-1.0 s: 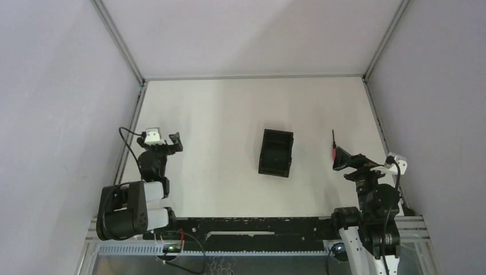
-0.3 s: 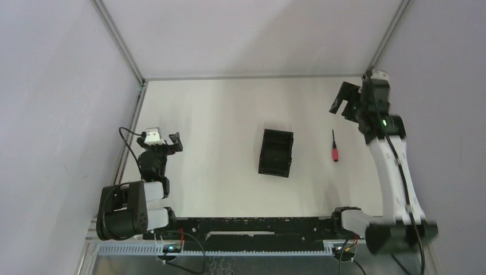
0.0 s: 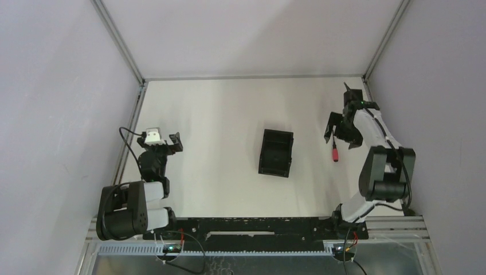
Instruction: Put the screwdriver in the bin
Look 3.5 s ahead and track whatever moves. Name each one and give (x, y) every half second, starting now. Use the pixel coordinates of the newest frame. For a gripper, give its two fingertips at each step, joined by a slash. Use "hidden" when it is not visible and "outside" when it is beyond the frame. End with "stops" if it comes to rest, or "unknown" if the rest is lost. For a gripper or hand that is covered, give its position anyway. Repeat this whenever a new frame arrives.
red-handled screwdriver: (334, 147) (334, 147) (339, 137) (312, 126) (276, 119) (275, 146) (274, 156) (276, 157)
right gripper: (327, 143)/(350, 148) (328, 153)/(339, 154) (336, 144)/(342, 145) (308, 135)/(315, 135) (274, 128)/(281, 127) (272, 154)/(280, 153) (267, 157)/(286, 154) (274, 141)/(295, 139)

